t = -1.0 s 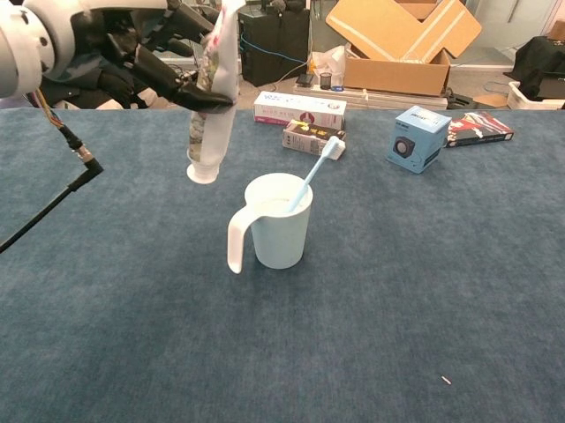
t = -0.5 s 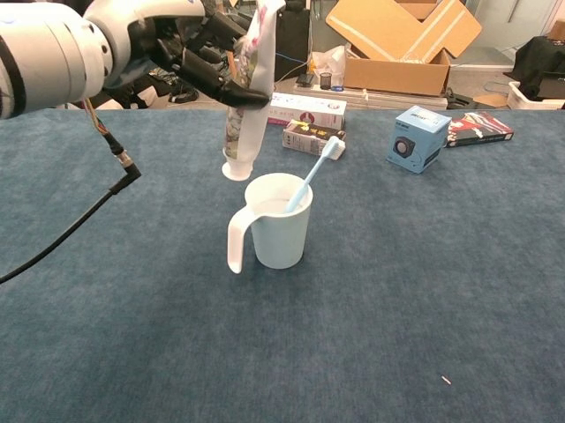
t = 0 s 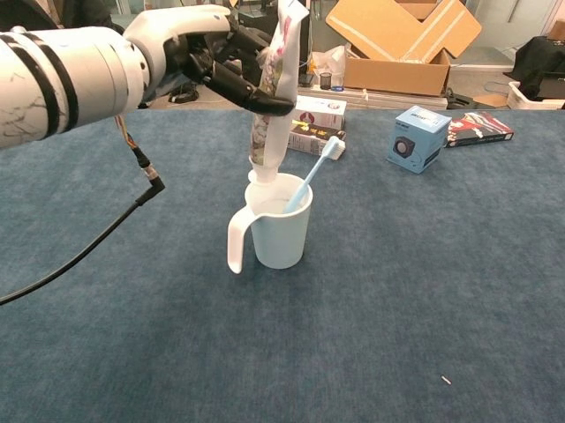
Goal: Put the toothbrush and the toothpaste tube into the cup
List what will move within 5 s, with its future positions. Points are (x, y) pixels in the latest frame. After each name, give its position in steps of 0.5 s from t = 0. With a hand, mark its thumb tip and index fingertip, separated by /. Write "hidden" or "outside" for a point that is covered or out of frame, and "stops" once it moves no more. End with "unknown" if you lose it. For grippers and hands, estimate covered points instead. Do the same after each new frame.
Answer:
white toothpaste tube: (276, 92) (282, 112) (281, 136) (276, 166) (274, 184) (274, 187) (267, 190) (261, 191) stops
light blue toothbrush: (300, 191) (300, 191) (300, 191) (298, 190) (296, 187) (294, 185) (292, 185) stops
robot hand: (293, 108)/(282, 55) (297, 124)/(287, 72) (296, 146)/(285, 98) (290, 173)/(278, 128) (286, 193)/(273, 145) (284, 193)/(273, 153) (282, 192)/(283, 162) (275, 185)/(275, 135) (259, 179)/(260, 109) (150, 172)/(170, 86) (41, 177)/(72, 70)

